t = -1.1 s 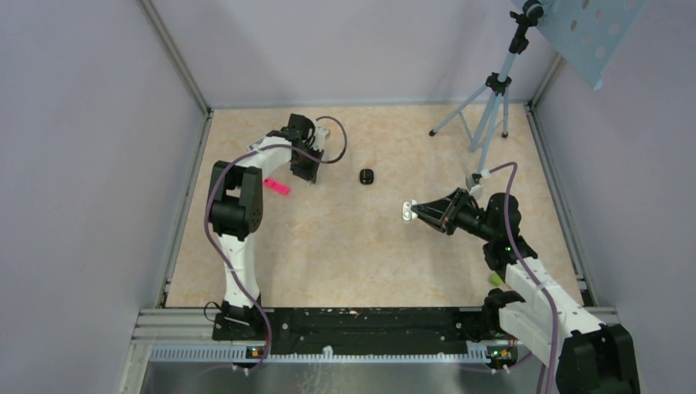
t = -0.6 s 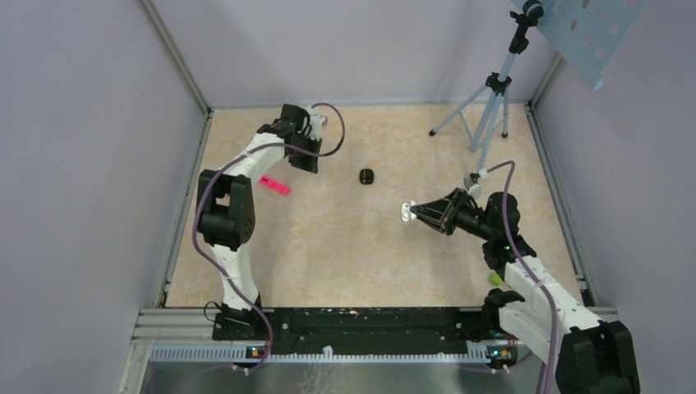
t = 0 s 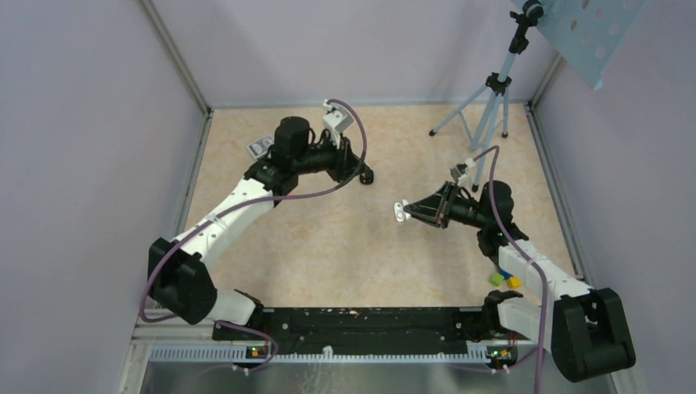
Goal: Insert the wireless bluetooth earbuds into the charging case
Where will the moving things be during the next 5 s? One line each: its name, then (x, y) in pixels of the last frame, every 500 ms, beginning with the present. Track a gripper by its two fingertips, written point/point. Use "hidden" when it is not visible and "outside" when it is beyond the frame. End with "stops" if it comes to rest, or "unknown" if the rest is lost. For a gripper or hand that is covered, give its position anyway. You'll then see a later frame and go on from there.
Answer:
white earbud: hidden (387, 181) (390, 188) (391, 192) (392, 193) (393, 194) (394, 195) (392, 195) stops
robot's left gripper: (365, 165)/(368, 167) (386, 179)/(387, 182) (393, 186)/(394, 190) (391, 189)/(393, 194) (393, 191)/(394, 196) (394, 192)/(395, 197) (394, 193)/(395, 198) (393, 193)/(394, 197) (392, 194)/(393, 199) (393, 196)/(393, 201) (391, 198)/(392, 204)

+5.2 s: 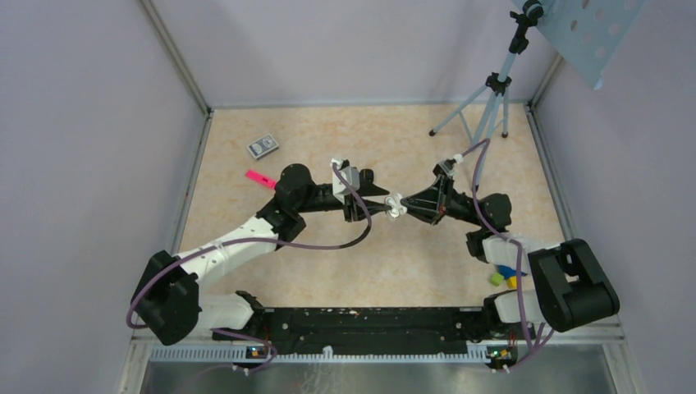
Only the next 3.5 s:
white charging case: (395, 205) (393, 202) (391, 201) (395, 211) (400, 222) (408, 227) (413, 227) (413, 227)
robot's left gripper: (390, 195)/(392, 208) (386, 189)/(391, 217) (336, 156)/(361, 181) (323, 167)/(350, 182) (328, 170)/(354, 185) (330, 172)/(356, 187) (293, 170)/(322, 170) (272, 175)/(302, 169)
robot's right gripper: (399, 203)/(398, 204) (397, 203)/(397, 204) (392, 202)/(393, 203) (397, 211)/(398, 212) (403, 222)/(404, 223) (410, 223)/(421, 230) (451, 190)/(478, 203) (486, 204)/(516, 221)

